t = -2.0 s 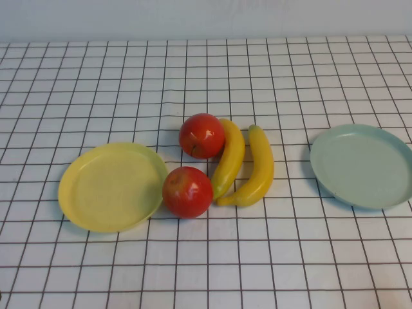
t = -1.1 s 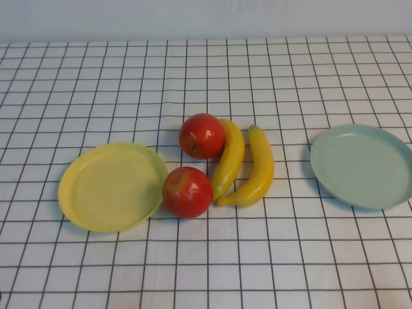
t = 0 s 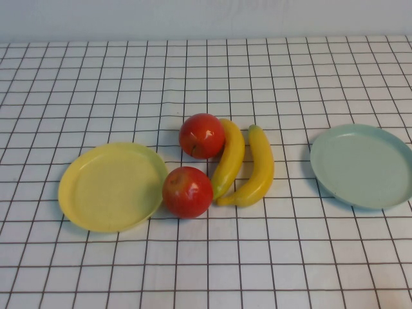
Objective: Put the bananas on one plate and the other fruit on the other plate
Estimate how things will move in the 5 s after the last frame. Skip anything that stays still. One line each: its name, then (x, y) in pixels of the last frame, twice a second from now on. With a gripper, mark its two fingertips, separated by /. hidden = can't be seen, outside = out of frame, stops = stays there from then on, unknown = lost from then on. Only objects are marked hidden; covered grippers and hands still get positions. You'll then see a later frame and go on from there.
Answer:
red apple: (187, 192) (187, 192) (187, 192) (187, 192) (187, 192) (187, 192) (188, 191) (189, 188) (191, 185) (166, 137) (79, 136)
robot's left gripper: outside outside outside outside (43, 194)/(53, 197) (156, 163)/(188, 191) (177, 166)/(205, 191) (176, 171)/(203, 195) (181, 169)/(206, 189) (151, 118)/(181, 141) (63, 120)/(98, 131)

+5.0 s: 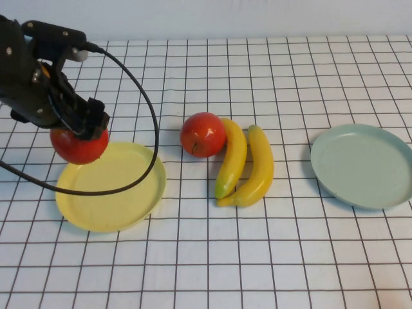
red apple: (79, 136) (90, 157) (100, 178) (104, 174) (113, 171) (112, 171) (112, 171) (110, 171) (103, 169) (96, 165) (96, 165)
red apple: (203, 135) (203, 135) (203, 135) (203, 135) (205, 134) (207, 132) (204, 128) (173, 139) (128, 181) (116, 201) (122, 200)
robot's left gripper: (63, 120)/(98, 131) (79, 160)/(114, 171) (78, 112)/(118, 124) (172, 98)/(203, 119) (195, 124)/(223, 142) (198, 118)/(225, 138) (199, 119)/(222, 137) (165, 101)/(189, 121) (112, 160)/(140, 177) (102, 129)/(133, 146) (105, 151)/(105, 152)

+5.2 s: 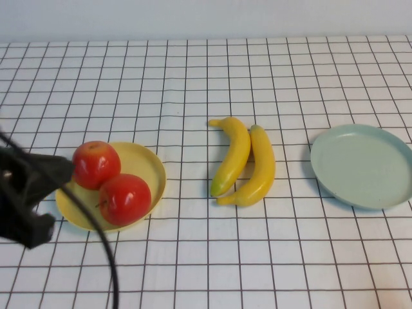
yellow banana: (236, 153) (236, 153) (236, 153) (236, 153) (236, 153) (236, 153) (236, 153) (236, 153) (236, 153) (236, 153) (224, 154)
robot's left gripper: (67, 169)/(67, 169) outside outside outside stops
robot's right gripper: outside outside outside outside outside outside outside outside (379, 160)/(379, 160) (267, 154)/(275, 152) (249, 179)/(286, 172)

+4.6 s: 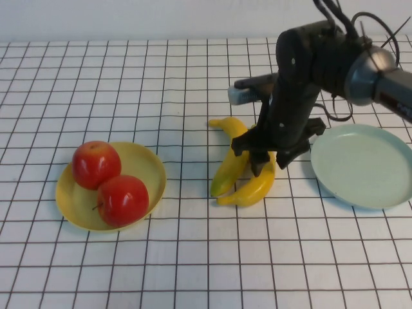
red apple: (96, 165) (96, 165) (96, 165) (96, 165) (96, 165) (96, 165) (96, 165) (95, 167) (88, 172) stops
red apple: (122, 201) (122, 201) (122, 201) (122, 201) (122, 201) (122, 201) (122, 201) (121, 202) (111, 214) (95, 218) (114, 213)
yellow banana: (236, 153) (221, 155) (206, 156) (198, 158) (198, 158) (198, 158) (198, 158) (199, 156) (206, 132) (302, 135) (339, 144)
yellow banana: (261, 169) (263, 165) (278, 150) (356, 131) (403, 159) (391, 165) (390, 163) hidden hidden (390, 163) (390, 163)
yellow plate: (111, 187) (111, 187) (111, 187) (111, 187) (111, 187) (111, 187) (111, 187) (109, 189) (100, 200) stops
robot's right gripper: (257, 169)/(278, 164) (249, 180)/(285, 175) (252, 147)/(271, 145) (372, 145)/(394, 139) (399, 164)/outside (338, 106)/(358, 101) (227, 162)/(252, 147) (203, 185)/(227, 170) (214, 153)/(229, 143) (307, 159)/(327, 153) (343, 169)/(364, 166)

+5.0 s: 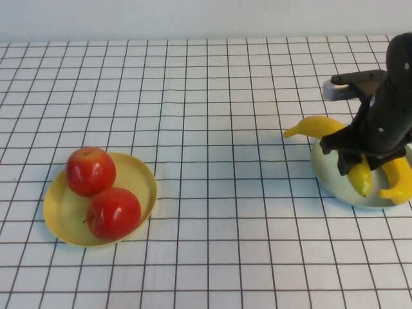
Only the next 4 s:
yellow banana: (339, 144) (344, 150) (349, 156) (353, 161) stops
robot's right gripper: (343, 169)/(364, 166) (363, 171)/(388, 170) (374, 140)/(388, 140) outside outside outside outside outside outside

